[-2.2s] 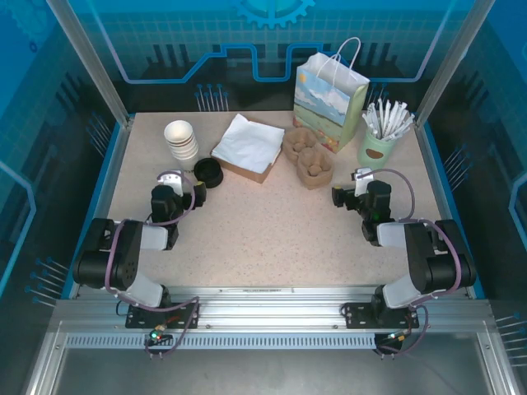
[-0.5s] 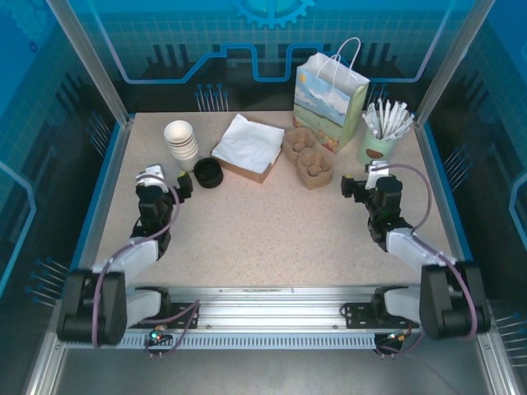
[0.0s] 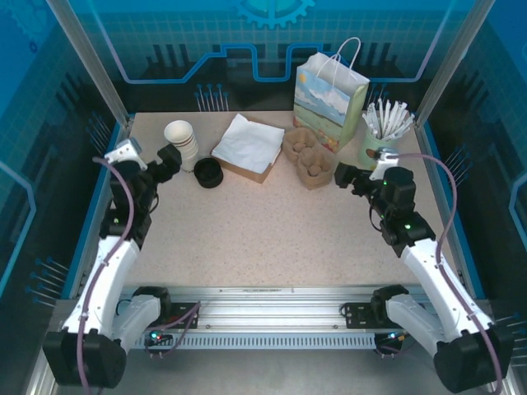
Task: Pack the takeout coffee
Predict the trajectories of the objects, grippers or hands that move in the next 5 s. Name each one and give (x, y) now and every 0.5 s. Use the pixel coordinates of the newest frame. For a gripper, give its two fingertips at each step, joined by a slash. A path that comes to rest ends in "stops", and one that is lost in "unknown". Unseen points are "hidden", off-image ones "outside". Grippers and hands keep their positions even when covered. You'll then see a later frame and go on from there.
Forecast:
brown paper cup: (180, 137) (180, 137) (180, 137) (180, 137) (180, 137) (180, 137) (180, 137) (180, 137) (178, 122) (189, 119) (267, 206)
robot's left gripper: (144, 160)/(170, 146) (146, 143)/(166, 135) (157, 132)/(165, 130) (161, 134)/(167, 132) (162, 135)/(166, 134) (162, 134)/(165, 133) (163, 134)/(166, 133) (163, 134)/(165, 134) (162, 126)/(162, 125) (161, 99)/(161, 99) (253, 196)/(253, 196)
robot's right gripper: (343, 163)/(371, 167) (282, 171)/(310, 161) (269, 177)/(297, 164) (268, 181)/(295, 167) (268, 181)/(295, 168) (267, 182)/(294, 169) (266, 184)/(293, 170) (267, 184)/(294, 171) (266, 184)/(293, 170) (272, 177)/(300, 160) (310, 177)/(340, 166)

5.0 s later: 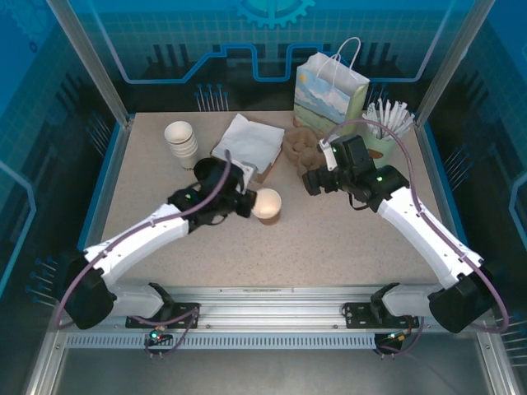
brown paper cup: (267, 206) (280, 223) stops
black cup lid: (207, 170) (207, 170) (207, 170) (207, 170) (207, 170) (207, 170) (207, 170) (207, 170) (208, 170) (214, 164) (225, 152)
robot's left gripper: (252, 195)/(252, 195) (269, 216)/(270, 216) (266, 215)/(271, 217) (214, 180)/(229, 180) (183, 186)/(198, 181) (187, 177)/(201, 172) (191, 174)/(200, 171) (193, 174)/(198, 172) (193, 175)/(198, 173) (194, 175)/(197, 174) (202, 159)/(204, 158)
robot's right gripper: (310, 177)/(340, 165) (314, 188)/(343, 176) (312, 188)/(342, 177) (296, 188)/(325, 175) (275, 196)/(301, 182) (274, 198)/(300, 183) (273, 199)/(299, 184) (272, 199)/(297, 185) (272, 200)/(297, 185) (271, 199)/(297, 184) (276, 180)/(302, 167)

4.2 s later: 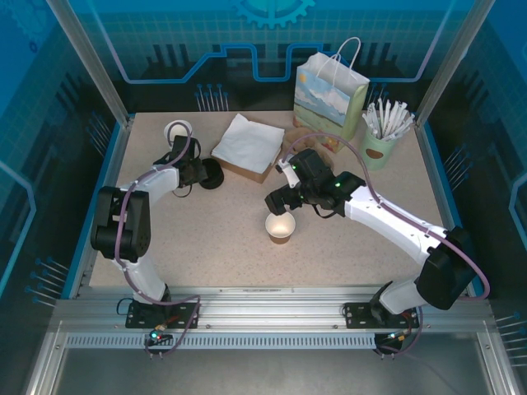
black cup lid: (208, 170) (219, 159) (229, 148) (238, 145) (244, 146) (245, 146) (246, 146) (247, 146) (264, 167) (286, 199) (284, 223)
robot's left gripper: (194, 175)/(197, 174) (194, 169)/(197, 168) (213, 149)/(215, 148) (241, 150)/(241, 150) (244, 149)/(244, 148) (247, 151)/(247, 151) (247, 150)/(247, 150) (248, 152)/(248, 150) (240, 158)/(243, 153) (213, 184)/(226, 179) (208, 186)/(223, 182)
robot's right gripper: (272, 200)/(297, 185) (270, 197)/(296, 182) (278, 153)/(300, 144) (252, 149)/(257, 136) (249, 152)/(252, 136) (247, 154)/(249, 140) (247, 151)/(250, 140) (248, 151)/(251, 141) (267, 143)/(274, 139) (283, 206)/(299, 199) (277, 226)/(291, 215)

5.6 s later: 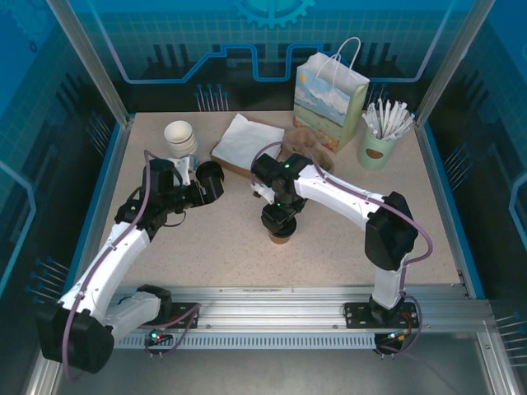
robot's left gripper: (207, 189)/(222, 185) (206, 189)/(222, 186) (206, 194)/(222, 190) (207, 196)/(222, 192) (211, 198)/(226, 194) (215, 200)/(231, 197) (251, 218)/(267, 217) (260, 223)/(274, 221) (262, 223)/(274, 222) (262, 223)/(274, 222) (261, 216)/(275, 215)
robot's right gripper: (274, 227)/(287, 215) (274, 228)/(287, 216) (275, 230)/(288, 218) (275, 230)/(288, 218) (272, 231)/(288, 216) (272, 228)/(290, 211) (292, 223)/(309, 219) (288, 224)/(302, 222) (289, 225)/(299, 224) (288, 224)/(297, 224) (286, 214)/(300, 214)

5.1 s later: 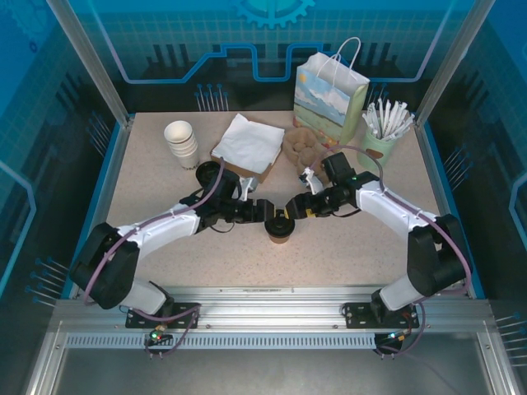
brown paper cup: (279, 226) (279, 226) (257, 232) (250, 233) stops
black cup lid: (279, 223) (279, 223) (256, 229) (250, 229) stops
robot's left gripper: (260, 215)/(275, 213) (242, 200)/(257, 197) (230, 201)/(246, 197) (226, 199)/(242, 195) (242, 185)/(258, 184) (246, 184)/(262, 183) stops
robot's right gripper: (286, 214)/(301, 214) (279, 223)/(293, 222) (256, 230)/(271, 228) (270, 195)/(288, 190) (297, 153)/(315, 146) (302, 150)/(315, 144) (303, 154)/(314, 150) (303, 155)/(313, 150) (304, 153)/(312, 150) (306, 143)/(315, 139) (303, 152)/(314, 148)

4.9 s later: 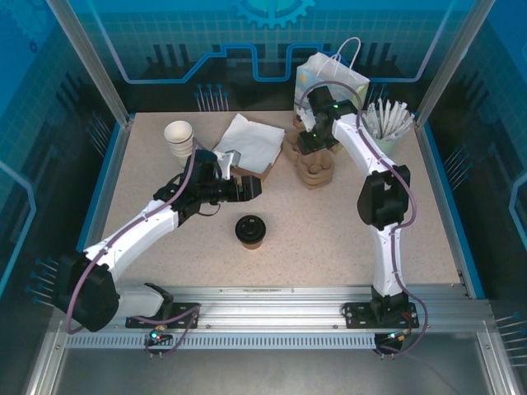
brown pulp cup carrier: (308, 151) (308, 152) (308, 152) (308, 152) (309, 151) (313, 148) (302, 196) (288, 218) (284, 221) stops
robot's left gripper: (246, 187)/(262, 186) (246, 188)/(262, 187) (245, 190)/(261, 189) (245, 191)/(261, 190) (245, 191)/(261, 190) (245, 192)/(261, 190) (226, 183)/(243, 181) (225, 183)/(242, 180) (225, 183)/(242, 181) (236, 171)/(253, 170) (243, 167)/(260, 166)
robot's right gripper: (304, 150)/(313, 146) (301, 153)/(313, 148) (301, 154)/(312, 149) (303, 153)/(312, 150) (303, 152)/(311, 149) (306, 145)/(314, 142) (293, 195)/(301, 191) (282, 218)/(291, 214) (276, 216)/(292, 209) (314, 121)/(338, 115) (330, 93)/(353, 86)

